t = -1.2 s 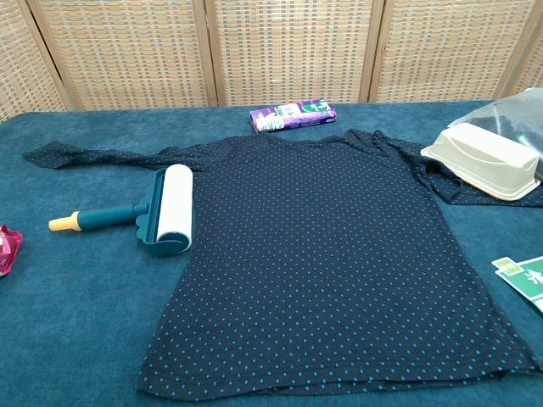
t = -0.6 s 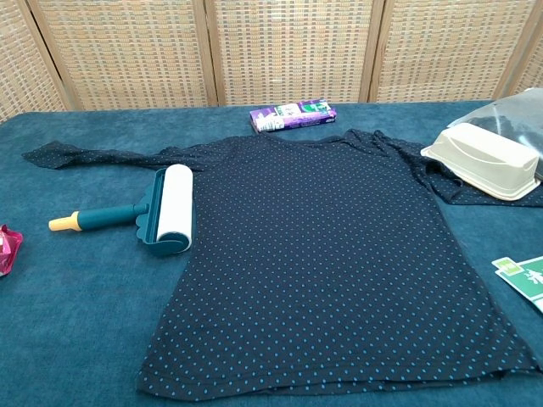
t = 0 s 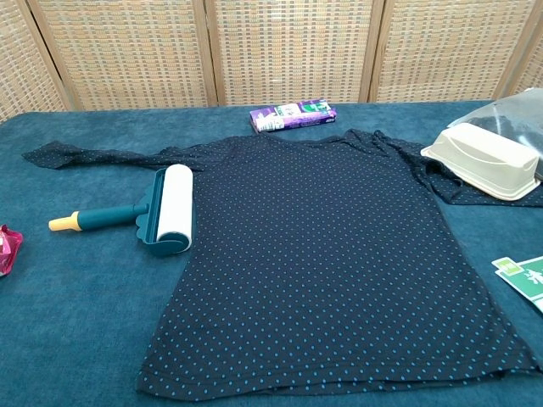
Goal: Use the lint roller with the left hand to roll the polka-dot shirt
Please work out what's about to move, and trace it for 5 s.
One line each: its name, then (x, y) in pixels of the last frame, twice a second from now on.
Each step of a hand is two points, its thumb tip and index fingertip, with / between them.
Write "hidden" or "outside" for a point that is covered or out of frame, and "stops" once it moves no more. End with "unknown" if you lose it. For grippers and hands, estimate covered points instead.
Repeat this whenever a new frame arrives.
teal lint roller: (149, 212) (149, 212) (149, 212) (149, 212) (149, 212) (149, 213) (154, 188) (175, 171) (201, 176) (223, 192) (261, 195)
five-fingered robot hand: outside (1, 176)/(8, 132) (38, 184)/(38, 166) (67, 204)/(70, 189) (92, 226)/(100, 206) (104, 233)/(106, 210) (109, 203)/(113, 181) (127, 178)/(133, 158) (153, 176)/(160, 157) (177, 191)/(185, 172) (214, 199)/(222, 177)

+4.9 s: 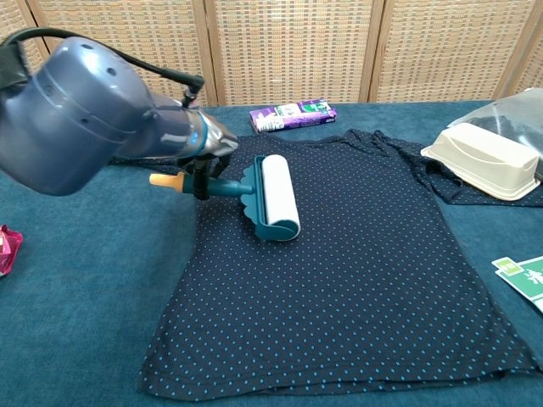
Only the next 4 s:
teal lint roller: (253, 194) (296, 198) (238, 200) (224, 200) (279, 205) (286, 209) (202, 200) (166, 181) (154, 195)
five-fingered robot hand: (206, 198)/(214, 176) (247, 203)/(255, 181) (190, 201)/(199, 180) (178, 202)/(187, 180) (229, 211)/(238, 188) (235, 215)/(244, 191) (154, 199)/(164, 178) (113, 178)/(126, 155) (98, 179)/(126, 126)

